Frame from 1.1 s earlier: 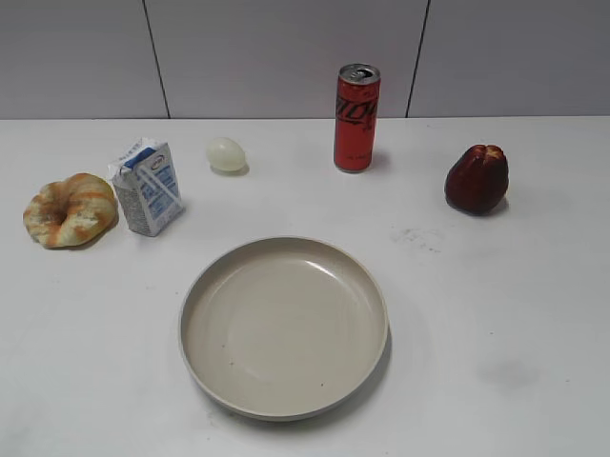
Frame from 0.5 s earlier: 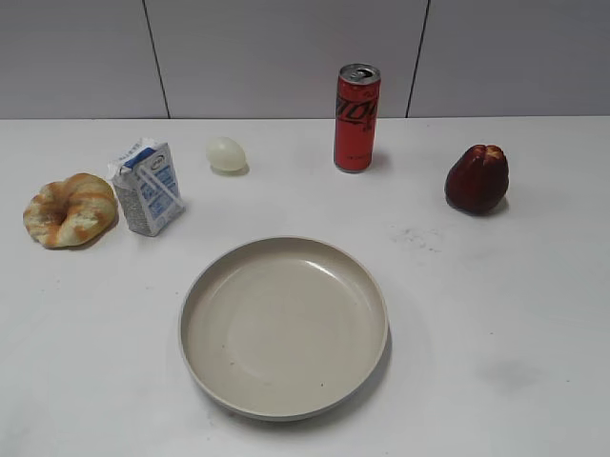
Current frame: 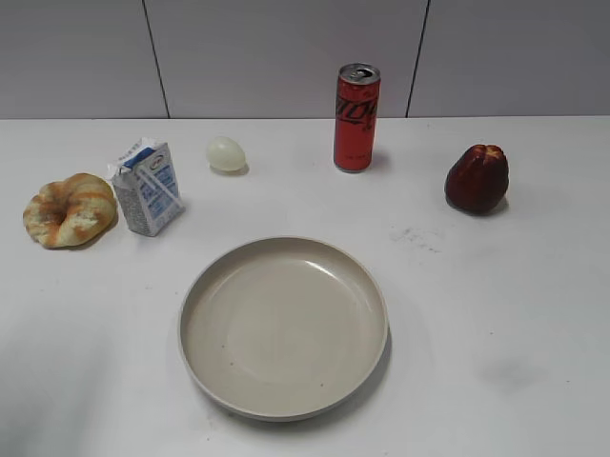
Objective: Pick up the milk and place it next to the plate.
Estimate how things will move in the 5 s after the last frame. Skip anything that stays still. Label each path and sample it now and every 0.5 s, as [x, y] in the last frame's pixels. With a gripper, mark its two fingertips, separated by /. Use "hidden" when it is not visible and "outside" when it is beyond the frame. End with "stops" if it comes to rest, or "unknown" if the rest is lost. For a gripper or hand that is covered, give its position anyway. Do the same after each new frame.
blue and white milk carton: [147, 188] [147, 188] [147, 188] [147, 188] [143, 186] [128, 190] [111, 236] [94, 282] [128, 276] [140, 292] [147, 294]
robot's left gripper: outside [48, 76]/[108, 83] [110, 137]/[160, 147] [130, 175]/[172, 183] [144, 186]/[163, 189] [124, 161]/[144, 165] [80, 146]/[106, 147] [90, 273]/[118, 275] [127, 266]/[153, 265] [133, 294]/[170, 292] [115, 233]/[180, 228]

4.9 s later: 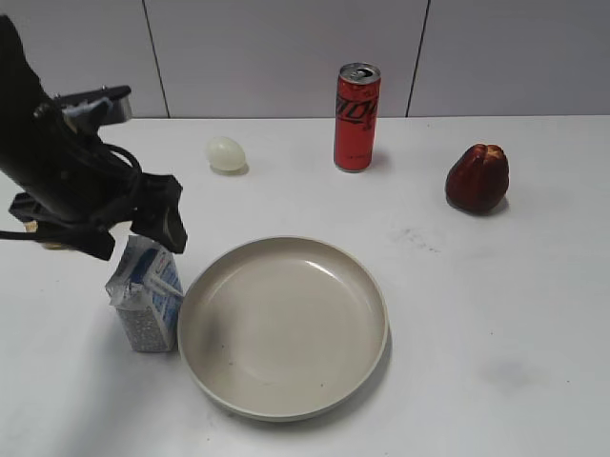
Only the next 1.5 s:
robot's left gripper: [118, 251]/[182, 245] outside/[45, 146] outside outside

